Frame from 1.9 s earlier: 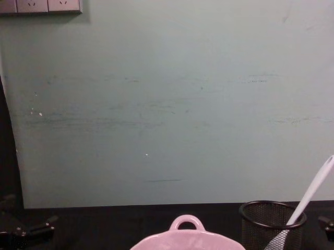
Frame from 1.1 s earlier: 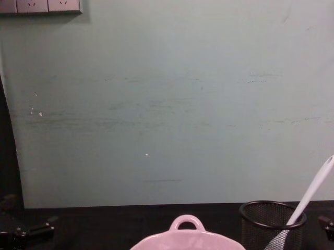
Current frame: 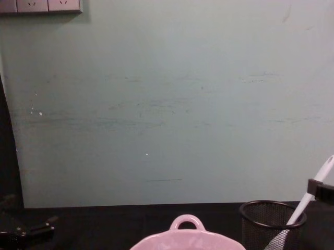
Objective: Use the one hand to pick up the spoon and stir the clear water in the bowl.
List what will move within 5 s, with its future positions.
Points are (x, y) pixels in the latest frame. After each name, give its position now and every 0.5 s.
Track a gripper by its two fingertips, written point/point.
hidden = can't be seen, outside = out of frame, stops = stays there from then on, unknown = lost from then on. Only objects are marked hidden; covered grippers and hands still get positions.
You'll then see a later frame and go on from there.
white spatula spoon: (297, 213) (297, 213) (297, 213) (297, 213) (298, 213) (297, 208) (294, 182) (291, 137) (238, 124) (216, 157) (208, 205)
robot's right gripper: (311, 185)/outside (300, 163)/outside (295, 159)/(333, 174) (300, 161)/(327, 171) (311, 165)/(320, 168) (313, 165)/(319, 167) (305, 123)/(311, 124) (290, 74)/(295, 73) (244, 44)/(249, 43) (194, 95)/(198, 94) (203, 151)/(207, 148)

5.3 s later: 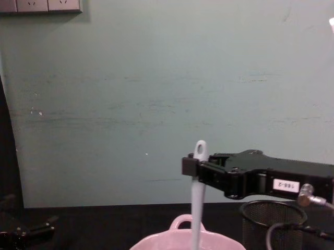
white spatula spoon: (196, 221) (176, 212) (183, 208) (191, 215) (173, 219) (174, 205) (193, 212) (178, 220) (177, 212) (194, 205) (192, 220)
robot's right gripper: (186, 164)/(190, 161) (159, 153)/(164, 150) (174, 149)/(179, 146) (186, 162)/(191, 159) (158, 162)/(163, 159) (163, 151)/(168, 148) (189, 153)/(194, 150) (166, 167)/(172, 165) (159, 150)/(165, 148) (188, 152)/(193, 149) (178, 163)/(183, 160)

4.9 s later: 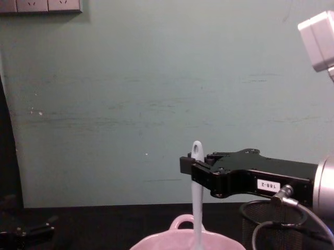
white spatula spoon: (198, 219) (166, 221) (182, 205) (198, 207) (187, 219) (171, 216) (192, 205) (196, 217) (169, 218) (166, 219) (169, 219)
robot's right gripper: (184, 163)/(189, 160) (156, 162)/(162, 160) (172, 148)/(177, 146) (196, 156)/(201, 154) (175, 161)/(180, 159) (157, 156)/(162, 155) (184, 152)/(189, 149) (181, 162)/(187, 160) (154, 162)/(160, 160) (171, 154)/(177, 151) (194, 157)/(200, 155)

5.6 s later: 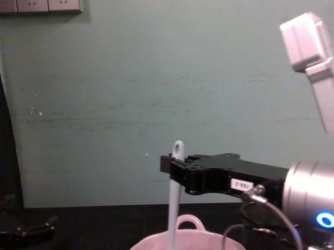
white spatula spoon: (173, 220) (187, 216) (201, 213) (205, 210) (203, 208) (200, 207) (208, 212) (197, 211) (189, 204) (208, 183) (237, 160)
robot's right gripper: (164, 162)/(170, 160) (159, 157)/(165, 155) (193, 153)/(198, 151) (195, 161)/(201, 159) (161, 163)/(167, 161) (182, 152)/(189, 150) (200, 158)/(206, 156) (180, 159)/(187, 157) (187, 148)/(193, 147) (210, 125)/(217, 125) (250, 94)/(257, 96)

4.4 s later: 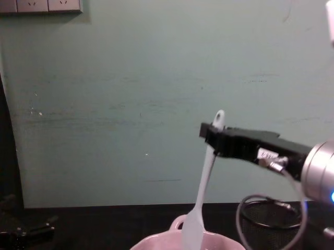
white spatula spoon: (202, 187) (231, 166) (267, 146) (288, 150) (295, 169) (292, 190) (291, 201) (291, 207) (291, 210) (291, 210) (295, 213)
robot's right gripper: (204, 129)/(211, 128) (242, 100)/(248, 101) (284, 75)/(290, 78) (319, 88)/(325, 90) (318, 113)/(324, 116) (313, 136)/(319, 138) (312, 148)/(318, 151) (311, 155)/(316, 158) (309, 161)/(314, 164) (308, 160)/(314, 164) (298, 156)/(321, 167)

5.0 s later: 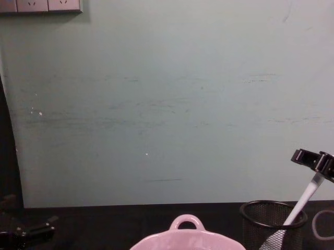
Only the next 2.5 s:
robot's right gripper: (298, 156)/(321, 167) (291, 152)/(331, 171) (306, 146)/outside outside outside outside

